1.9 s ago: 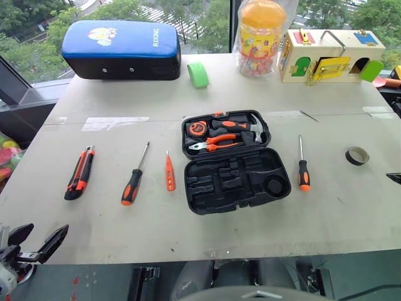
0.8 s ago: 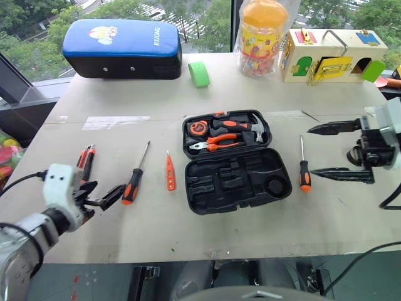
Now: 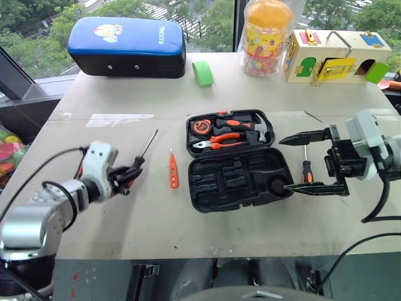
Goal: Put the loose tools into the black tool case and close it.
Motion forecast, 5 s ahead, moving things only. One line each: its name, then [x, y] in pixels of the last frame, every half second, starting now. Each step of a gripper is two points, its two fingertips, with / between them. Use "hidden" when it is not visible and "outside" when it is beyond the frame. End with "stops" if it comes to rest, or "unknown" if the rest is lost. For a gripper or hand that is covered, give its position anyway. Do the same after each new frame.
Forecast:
black tool case: [237, 161] [235, 162] [236, 160] [237, 158] [234, 156] [234, 155] [236, 155] [236, 155] [235, 155] [235, 155] [227, 156]
black and orange Phillips screwdriver: [137, 164] [207, 155] [221, 161] [224, 161] [221, 158] [222, 157] [224, 156] [224, 156] [222, 157] [222, 157] [214, 159]
black and orange flathead screwdriver: [307, 167] [305, 165] [306, 165] [306, 165] [306, 165] [306, 165] [308, 165] [308, 165] [307, 165] [309, 164] [290, 117]
orange and black utility knife: [85, 170] [79, 170] [81, 169] [82, 168] [82, 168] [82, 168] [86, 167] [87, 167] [85, 167] [84, 168] [73, 176]
roll of black tape: hidden hidden hidden hidden hidden hidden hidden [361, 156] [360, 156] [360, 155] [352, 149]
left gripper: [134, 167]/[142, 169] [199, 154]/[202, 164] [212, 159]/[213, 168] [215, 159]/[216, 169] [220, 155]/[220, 160] [222, 156]/[221, 159] [224, 157]/[223, 160] [229, 141]/[228, 169] [235, 145]/[231, 179] [231, 144]/[229, 178] [209, 151]/[209, 182]
right gripper: [284, 187]/[278, 142] [289, 191]/[289, 151] [288, 192]/[291, 152] [288, 188]/[291, 148] [288, 187]/[291, 148] [288, 187]/[292, 148] [288, 188]/[293, 150] [313, 207]/[333, 182] [310, 188]/[337, 175] [301, 174]/[316, 174] [287, 126]/[297, 117]

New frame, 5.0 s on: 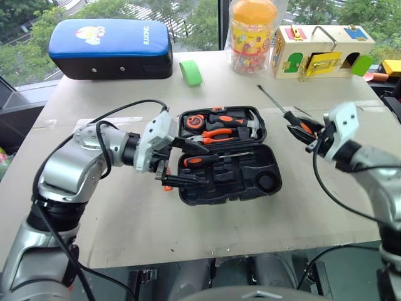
black tool case: [227, 156] [229, 156] [227, 156] [227, 156] [227, 156] [226, 156] [228, 156] [230, 156] [230, 156] [233, 155] [238, 155]
black and orange Phillips screwdriver: [214, 159] [216, 159] [214, 159] [214, 159] [214, 159] [213, 160] [216, 159] [217, 159] [217, 159] [219, 158] [226, 157]
black and orange flathead screwdriver: [290, 117] [248, 164] [246, 162] [245, 163] [244, 163] [241, 163] [242, 164] [244, 164] [244, 164] [247, 163] [252, 164]
orange voltage tester pen: [167, 172] [168, 172] [167, 172] [166, 173] [166, 173] [165, 174] [167, 172] [169, 172] [169, 171] [171, 170] [175, 169]
orange and black utility knife: [73, 176] [75, 175] [73, 176] [73, 176] [73, 176] [71, 178] [74, 176] [76, 174] [76, 173] [80, 171] [89, 168]
left gripper: [209, 151]/[209, 182] [200, 162]/[201, 194] [200, 162]/[202, 193] [199, 159]/[202, 191] [199, 157]/[202, 189] [181, 157]/[189, 185] [94, 190]/[120, 199] [120, 186]/[147, 189] [146, 177]/[171, 176] [161, 169]/[178, 166] [169, 165]/[177, 163]
right gripper: [287, 126]/[297, 117] [257, 170]/[251, 158] [253, 167]/[247, 156] [239, 165]/[236, 157] [226, 163]/[224, 159] [225, 157]/[225, 153] [229, 170]/[222, 137] [233, 175]/[226, 136] [233, 178]/[229, 137] stops

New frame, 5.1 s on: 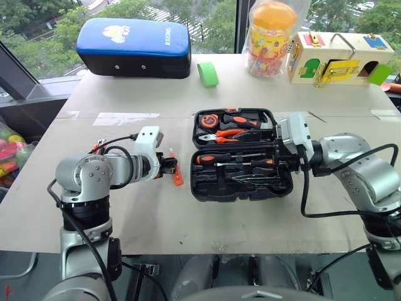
orange voltage tester pen: [176, 169] [172, 171] [173, 171] [174, 171] [179, 172] [178, 172] [179, 172] [178, 170] [179, 170] [175, 171] [200, 159]
orange and black utility knife: [91, 167] [86, 171] [86, 169] [88, 169] [88, 170] [87, 170] [87, 169] [91, 167] [93, 166] [83, 172] [83, 172]
left gripper: [170, 164]/[177, 162] [167, 166]/[171, 162] [170, 159]/[182, 157] [172, 166]/[184, 164] [174, 167]/[178, 165] [174, 168]/[182, 167] [176, 168]/[188, 170] [176, 168]/[184, 168] [177, 167]/[183, 167] [174, 167]/[179, 168] [198, 158]/[200, 162]
right gripper: [231, 177]/[232, 137] [232, 179]/[233, 139] [232, 179]/[233, 139] [227, 179]/[231, 139] [227, 179]/[231, 139] [227, 180]/[232, 139] [226, 180]/[231, 140] [225, 179]/[231, 140] [225, 180]/[231, 140] [226, 181]/[231, 142] [239, 184]/[242, 147]

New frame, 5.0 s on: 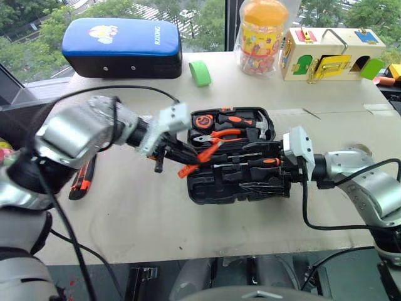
orange voltage tester pen: [200, 159] [207, 169] [215, 172] [214, 172] [215, 172] [214, 172] [214, 172] [212, 173] [213, 173] [218, 172] [218, 172]
left gripper: [198, 158]/[200, 162] [206, 166]/[205, 172] [214, 169]/[213, 176] [213, 167]/[209, 182] [208, 156]/[206, 172] [221, 161]/[219, 164] [217, 169]/[216, 172] [212, 169]/[211, 172] [95, 193]/[124, 199] [75, 196]/[102, 197] [79, 182]/[97, 182]
right gripper: [239, 184]/[242, 147] [242, 185]/[248, 149] [242, 184]/[249, 149] [241, 182]/[249, 147] [241, 184]/[249, 149] [246, 182]/[254, 148] [246, 182]/[254, 148] [246, 178]/[254, 145] [231, 172]/[227, 130] [232, 174]/[228, 134] [233, 175]/[232, 134]

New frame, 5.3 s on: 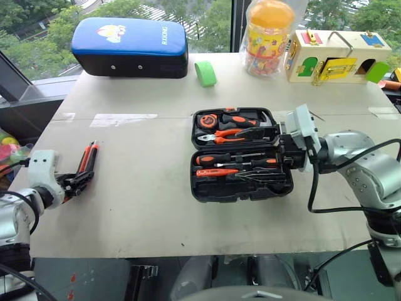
orange and black utility knife: [85, 168] [187, 182] [222, 188] [228, 188] [228, 188] stops
roll of black tape: hidden [356, 150] [361, 153] [361, 153] [361, 153] [362, 153] [361, 155] stops
left gripper: [81, 174]/[94, 173] [178, 177]/[179, 193] [212, 180]/[211, 198] [219, 182]/[221, 199] [220, 183]/[221, 194] [219, 186]/[218, 189] [219, 186]/[218, 190] [220, 191]/[219, 194] [224, 192]/[222, 196] [225, 187]/[223, 190] [223, 178]/[223, 187]
right gripper: [234, 175]/[234, 135] [270, 203]/[271, 164] [274, 209]/[279, 171] [271, 199]/[278, 163] [269, 198]/[277, 161] [268, 198]/[275, 162] [270, 200]/[277, 165] [271, 201]/[279, 166] [272, 200]/[279, 165] [271, 200]/[279, 165] [281, 199]/[291, 167]

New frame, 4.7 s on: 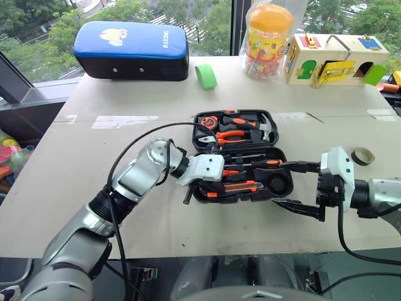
roll of black tape: [363, 156] [363, 157] [358, 154] [360, 153] [356, 151] [345, 150] [290, 172] [278, 180] [278, 182] [275, 182] [273, 182]
left gripper: [225, 188]/[224, 191] [222, 172]/[222, 184] [228, 156]/[222, 187] [233, 157]/[229, 191] [228, 158]/[227, 193] [226, 159]/[225, 195] [219, 175]/[214, 212] [217, 176]/[213, 213] [219, 168]/[217, 205] [171, 169]/[176, 178] [177, 167]/[179, 169]
right gripper: [271, 199]/[279, 165] [287, 199]/[299, 169] [375, 205]/[400, 185] [340, 156]/[362, 145] [338, 154]/[351, 148] [333, 153]/[339, 147] [282, 180]/[286, 173] [273, 189]/[277, 182] [273, 209]/[271, 179] [289, 153]/[291, 147] [277, 161]/[278, 156]

